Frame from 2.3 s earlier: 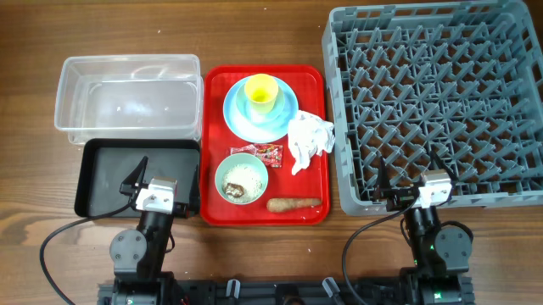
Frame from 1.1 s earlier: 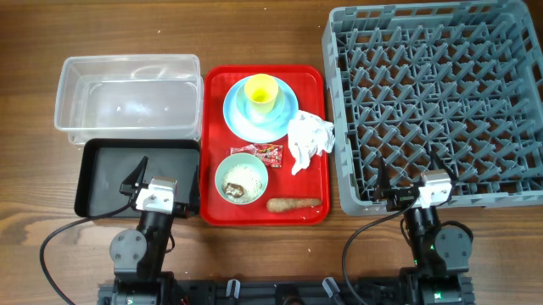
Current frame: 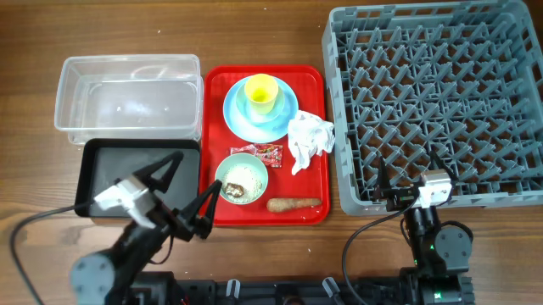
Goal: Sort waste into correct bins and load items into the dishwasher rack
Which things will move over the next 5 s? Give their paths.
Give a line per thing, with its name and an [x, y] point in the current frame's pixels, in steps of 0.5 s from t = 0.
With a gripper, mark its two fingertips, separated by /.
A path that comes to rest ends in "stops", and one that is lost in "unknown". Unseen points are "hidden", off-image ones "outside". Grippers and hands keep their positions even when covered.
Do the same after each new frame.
green bowl: [241, 179] [241, 179] [241, 179] [241, 179] [242, 179] [231, 175] [192, 172] [170, 167] [158, 151] [142, 147] [174, 158]
white rice: [243, 181] [243, 181] [243, 181] [243, 181] [244, 182] [233, 179] [193, 176] [165, 172] [149, 175] [140, 180] [141, 180]
brown food scrap: [235, 190] [235, 190] [235, 190] [235, 190] [236, 190] [226, 186] [187, 182] [162, 174] [135, 173] [117, 177] [117, 177]
robot's left gripper: [180, 151]/[217, 179] [193, 149]/[222, 149] [217, 136]/[251, 118] [252, 162]/[271, 158] [262, 172]/[274, 169] [265, 173]/[265, 173] [213, 147]/[213, 147] [195, 159]/[195, 159] [147, 143]/[147, 143] [126, 140]/[126, 140] [141, 138]/[141, 138]

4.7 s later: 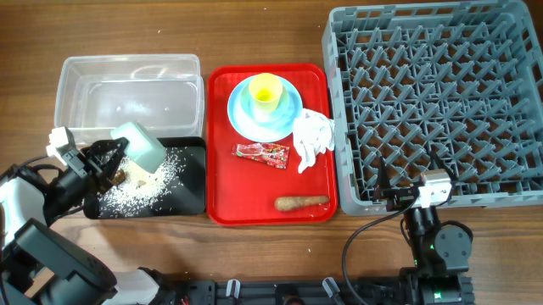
green bowl: [140, 147] [196, 165] [234, 178] [244, 181] [249, 182] stops
robot's left gripper: [127, 140]/[127, 140] [185, 139]/[185, 139] [266, 178]/[266, 178] [268, 164]/[286, 169] [307, 194]/[312, 203] [297, 192]/[307, 207] [294, 194]/[305, 212] [293, 198]/[300, 209] [292, 200]/[299, 211] [309, 187]/[313, 192] [193, 86]/[199, 85]

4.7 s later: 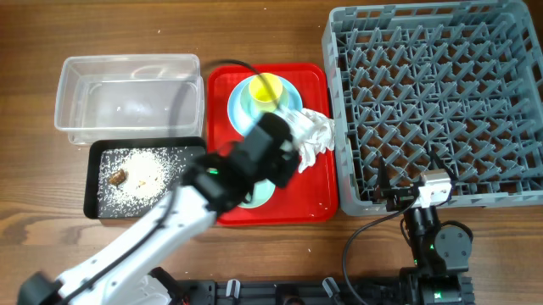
green bowl: [249, 182] [249, 182] [249, 182] [249, 182] [249, 182] [249, 182] [249, 182] [249, 182] [254, 187] [266, 196] [269, 196]
carrot: hidden hidden [129, 148] [143, 166] [150, 178] stops
robot's left gripper: [292, 148]/[297, 152] [132, 88]/[137, 84] [125, 119]/[129, 114] [149, 184]/[153, 178] [144, 187]/[153, 168] [177, 149]/[187, 136] [242, 162]/[242, 162] [229, 159]/[229, 159] [228, 159]/[228, 159] [248, 173]/[248, 173] [246, 154]/[246, 154]

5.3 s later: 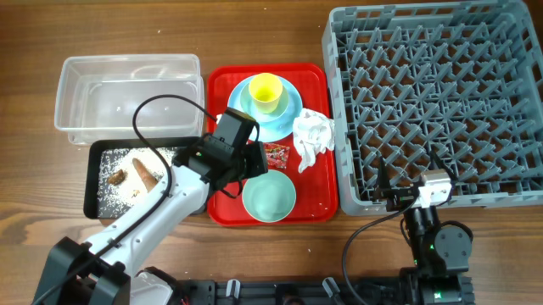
green bowl: [269, 196] [275, 194] [303, 187] stops
red candy wrapper: [261, 154] [261, 154] [261, 154] [262, 154] [264, 156] [263, 157] [238, 138] [190, 121] [155, 134] [143, 102] [145, 111]
robot's left gripper: [260, 161]/[260, 161] [251, 183]/[251, 183] [272, 174]/[274, 174] [243, 153]/[258, 144] [245, 158]/[256, 151] [250, 155]/[251, 154] [247, 130]/[247, 130] [163, 126]/[163, 126] [140, 122]/[140, 122] [127, 99]/[127, 99] [129, 91]/[140, 75]

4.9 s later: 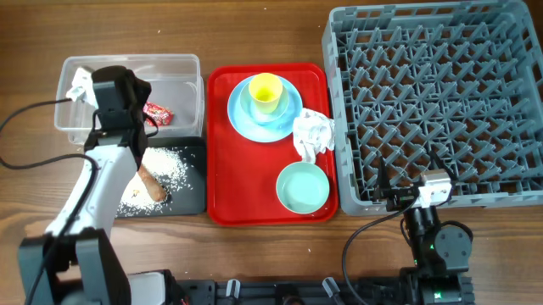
green bowl: [303, 187] [303, 187] [295, 189] [285, 190] [268, 189] [252, 189] [243, 188] stops
crumpled white napkin: [313, 137] [313, 137] [313, 137] [313, 137] [313, 137] [313, 137] [313, 137] [314, 139] [305, 135] [256, 118] [170, 103]
robot's left gripper: [122, 94]/[131, 77] [248, 144]/[250, 142] [304, 186]/[304, 186] [254, 192]/[254, 192] [231, 166]/[241, 163] [295, 126]/[315, 119] [293, 139]/[312, 131] [299, 146]/[308, 142] [309, 145]/[309, 145] [237, 92]/[237, 92] [154, 91]/[154, 91]

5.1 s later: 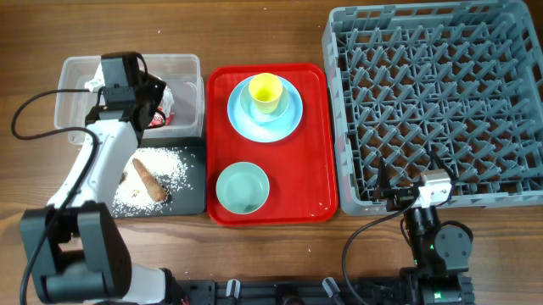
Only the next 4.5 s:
robot's left gripper: [152, 90]/[152, 90] [146, 98]/[165, 68] [216, 161]/[216, 161] [256, 178]/[256, 178] [267, 182]/[269, 182] [271, 174]/[276, 174] [243, 116]/[243, 116] [231, 71]/[233, 70] [248, 88]/[261, 84] [246, 96]/[258, 92]
robot's right gripper: [381, 158]/[429, 152] [381, 158]/[429, 152] [381, 158]/[429, 152] [381, 158]/[429, 152] [371, 160]/[404, 155] [370, 148]/[406, 161] [315, 128]/[350, 138] [324, 132]/[365, 141] [323, 129]/[364, 136] [323, 130]/[364, 135]

